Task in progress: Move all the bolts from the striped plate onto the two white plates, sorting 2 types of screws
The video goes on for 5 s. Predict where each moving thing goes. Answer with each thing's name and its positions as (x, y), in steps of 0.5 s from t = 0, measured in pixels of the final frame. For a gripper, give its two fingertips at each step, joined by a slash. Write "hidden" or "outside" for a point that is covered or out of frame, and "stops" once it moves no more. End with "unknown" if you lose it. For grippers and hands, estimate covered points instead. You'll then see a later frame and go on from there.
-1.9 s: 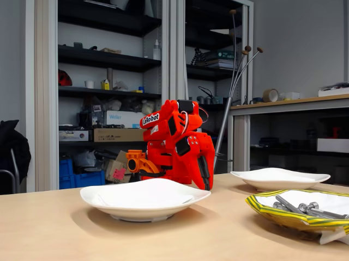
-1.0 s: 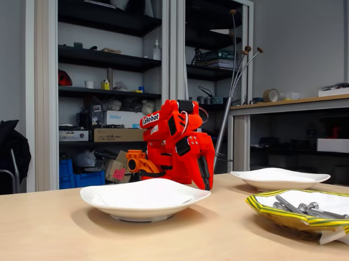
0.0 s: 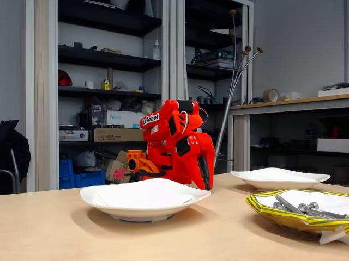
long steel bolt: (294, 209) (294, 209) (294, 209) (294, 209) (294, 209) (294, 209) (296, 209) (301, 207) (303, 206) (297, 210) (303, 209)
gripper: (209, 193)/(209, 193) (209, 193)/(209, 193) (236, 169)/(236, 169) (241, 131)/(235, 128) (282, 152)/(273, 153) (301, 181)/(288, 183) (298, 201)/(288, 203) (298, 217)/(296, 217) (299, 214)/(299, 214) (301, 215)/(296, 216) (301, 214)/(301, 214)

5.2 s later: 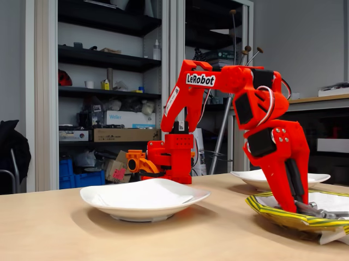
long steel bolt: (327, 214) (327, 214) (327, 213) (327, 213) (327, 213) (325, 213) (324, 213) (325, 213) (322, 209) (306, 188) (274, 164)
long steel bolt: (305, 209) (302, 209) (298, 210) (293, 211) stops
gripper: (301, 215)/(300, 216) (303, 219)/(298, 219) (307, 210)/(302, 211) (302, 210)/(300, 211) (300, 216)/(297, 216) (312, 209)/(308, 210) (326, 207)/(322, 208) (332, 212)/(329, 213) (336, 217)/(336, 217) (326, 180)/(326, 180) (280, 149)/(280, 149)

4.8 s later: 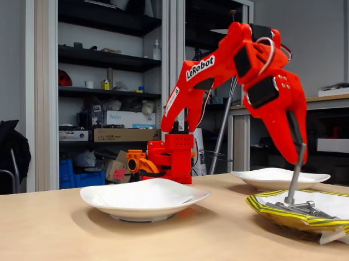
long steel bolt: (296, 175) (240, 147) (158, 157) (158, 183) (152, 200) (151, 203) stops
long steel bolt: (291, 212) (291, 212) (291, 212) (291, 212) (291, 212) (291, 212) (288, 206) (285, 199) (281, 192) (289, 179) (299, 193)
gripper: (304, 166)/(304, 166) (249, 138)/(249, 138) (165, 148)/(165, 148) (151, 168)/(148, 168) (168, 167)/(162, 167) (294, 172)/(289, 171) (296, 209)/(289, 210) (300, 219)/(297, 220) (287, 209)/(287, 209) (281, 180)/(281, 180) (316, 197)/(316, 197)

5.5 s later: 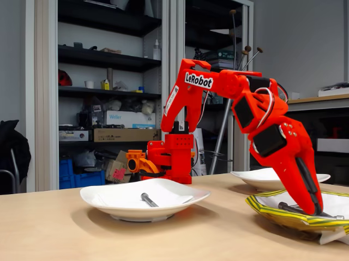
long steel bolt: (308, 215) (310, 216) (311, 216) (288, 204) (273, 206) (275, 207) (275, 197) (275, 188) (256, 171) (181, 164) (153, 187)
gripper: (320, 213)/(318, 213) (321, 217)/(319, 218) (322, 221)/(321, 221) (301, 207)/(301, 207) (284, 181)/(284, 181) (288, 193)/(284, 193) (277, 205)/(274, 206) (276, 214)/(276, 214) (261, 176)/(261, 176) (159, 159)/(159, 159) (155, 189)/(149, 189)

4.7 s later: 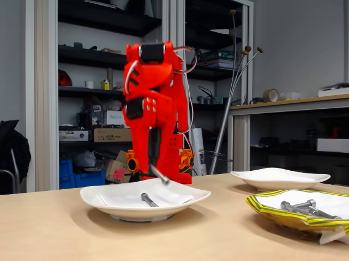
long steel bolt: (156, 172) (151, 196) stops
long steel bolt: (300, 212) (300, 212) (300, 212) (300, 212) (300, 212) (299, 212) (294, 210) (292, 210) (292, 209) (286, 201) (274, 186)
gripper: (153, 173)/(153, 173) (156, 187)/(146, 185) (250, 183)/(241, 180) (315, 186)/(307, 186) (326, 200)/(317, 202) (330, 217)/(320, 219) (305, 212)/(299, 213) (301, 210)/(293, 212) (307, 224)/(299, 226) (298, 218)/(298, 218) (287, 179)/(287, 179)

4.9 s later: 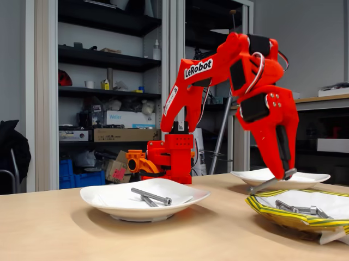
long steel bolt: (272, 182) (280, 197) (289, 206) (297, 211) (297, 211) (300, 212) (284, 205) (252, 195) (236, 225) (187, 233) (134, 246)
gripper: (286, 181)/(286, 181) (296, 191)/(296, 191) (314, 220)/(314, 220) (314, 220)/(310, 221) (300, 228)/(296, 230) (309, 252)/(308, 252) (300, 227)/(300, 227) (267, 188)/(267, 188) (208, 158)/(208, 158) (189, 161)/(185, 161) (201, 202)/(191, 203)

